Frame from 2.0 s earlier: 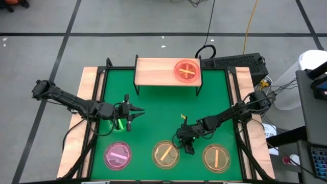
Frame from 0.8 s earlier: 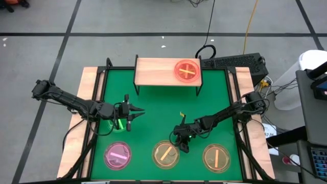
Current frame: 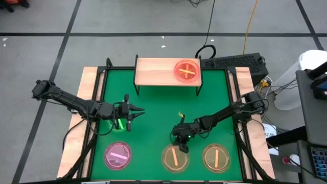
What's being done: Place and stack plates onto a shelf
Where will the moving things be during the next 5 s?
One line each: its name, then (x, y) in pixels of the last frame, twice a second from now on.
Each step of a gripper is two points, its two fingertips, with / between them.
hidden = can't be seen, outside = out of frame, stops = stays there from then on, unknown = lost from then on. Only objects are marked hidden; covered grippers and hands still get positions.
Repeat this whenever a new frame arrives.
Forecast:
translucent orange plate: (175, 158) (159, 124) (158, 70) (157, 71) (156, 71) stops
robot's left gripper: (145, 110)/(145, 113) (135, 100)/(135, 103) (134, 99)/(134, 102) (137, 100)/(138, 103) (137, 100)/(138, 103) (137, 101)/(138, 104) (137, 106)/(137, 108) (134, 126)/(134, 129) (121, 137)/(121, 140) (119, 141)/(118, 144) (119, 140)/(119, 142)
robot's right gripper: (172, 146)/(172, 146) (163, 111)/(163, 111) (166, 60)/(166, 60) (159, 60)/(159, 60) (162, 57)/(162, 57) (161, 57)/(163, 56) (162, 69)/(163, 65) (171, 105)/(171, 100) (177, 115)/(177, 110) stops

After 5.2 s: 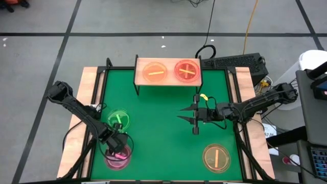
translucent pink plate: (118, 155) (118, 156) (130, 144) (145, 122) (155, 79) (156, 67) (156, 69) (155, 71) (155, 72) stops
robot's left gripper: (120, 142)/(119, 144) (122, 144)/(121, 146) (128, 143)/(128, 143) (145, 112)/(145, 112) (147, 65)/(147, 65) (148, 58)/(148, 59) (148, 59)/(148, 60) (147, 60)/(147, 61) (147, 60)/(148, 61) (145, 58)/(147, 61) (133, 70)/(135, 73)
robot's right gripper: (178, 115)/(178, 110) (178, 115)/(178, 110) (177, 115)/(178, 110) (179, 114)/(179, 109) (179, 114)/(179, 109) (179, 113)/(179, 108) (179, 113)/(179, 109) (179, 114)/(179, 109) (179, 114)/(179, 109) (179, 114)/(179, 109) (181, 106)/(182, 102)

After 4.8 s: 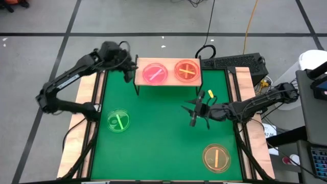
translucent orange plate: (216, 158) (216, 158) (216, 158) (216, 158) (213, 156) (195, 147) (173, 106) (161, 78) (154, 70) (155, 73) (155, 74)
robot's left gripper: (137, 64)/(138, 68) (134, 86)/(135, 90) (137, 103)/(137, 106) (137, 104)/(137, 107) (137, 104)/(137, 107) (136, 103)/(137, 107) (136, 102)/(137, 105) (136, 102)/(137, 105) (136, 102)/(137, 105) (136, 101)/(137, 105) (133, 110)/(134, 114)
robot's right gripper: (181, 106)/(182, 101) (184, 123)/(183, 119) (202, 140)/(202, 137) (213, 147)/(214, 145) (211, 146)/(211, 144) (199, 142)/(199, 142) (178, 94)/(178, 94) (169, 63)/(169, 63) (164, 63)/(164, 63) (163, 62)/(166, 59) (174, 86)/(175, 78)

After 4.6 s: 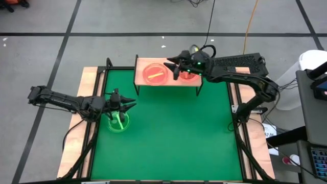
translucent green plate: (118, 121) (120, 120) (121, 120) (124, 120) (126, 120) (127, 120) (128, 118) (135, 108) (147, 88) (153, 77) (155, 73)
robot's left gripper: (136, 101)/(137, 104) (131, 114)/(132, 118) (126, 126)/(126, 129) (123, 128)/(124, 131) (124, 130)/(124, 134) (123, 131)/(123, 134) (123, 130)/(123, 130) (133, 121)/(133, 121) (145, 96)/(145, 96) (153, 84)/(153, 85) (151, 82)/(151, 83)
robot's right gripper: (164, 63)/(166, 59) (178, 91)/(179, 83) (185, 106)/(187, 98) (186, 108)/(188, 100) (186, 108)/(188, 100) (186, 108)/(188, 100) (186, 108)/(188, 100) (186, 106)/(188, 98) (187, 102)/(189, 94) stops

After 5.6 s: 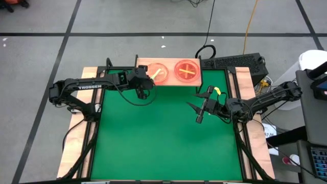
robot's left gripper: (153, 80)/(152, 82) (151, 79)/(151, 82) (148, 81)/(148, 84) (136, 75)/(136, 79) (124, 84)/(125, 87) (124, 89)/(125, 92) (119, 91)/(119, 94) (119, 93)/(119, 96) (124, 96)/(124, 100) (127, 100)/(127, 102) (128, 102)/(128, 105)
robot's right gripper: (187, 102)/(189, 94) (186, 102)/(189, 94) (186, 102)/(189, 95) (189, 102)/(192, 95) (203, 103)/(205, 96) (207, 100)/(209, 93) (211, 99)/(212, 94) (214, 97)/(214, 95) (212, 99)/(212, 97) (209, 100)/(210, 98) (208, 99)/(209, 97)

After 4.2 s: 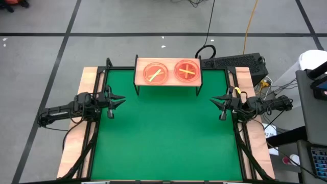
robot's right gripper: (211, 99)/(212, 97) (209, 99)/(210, 97) (208, 100)/(208, 98) (208, 99)/(208, 99) (207, 101)/(207, 101) (207, 105)/(207, 105) stops

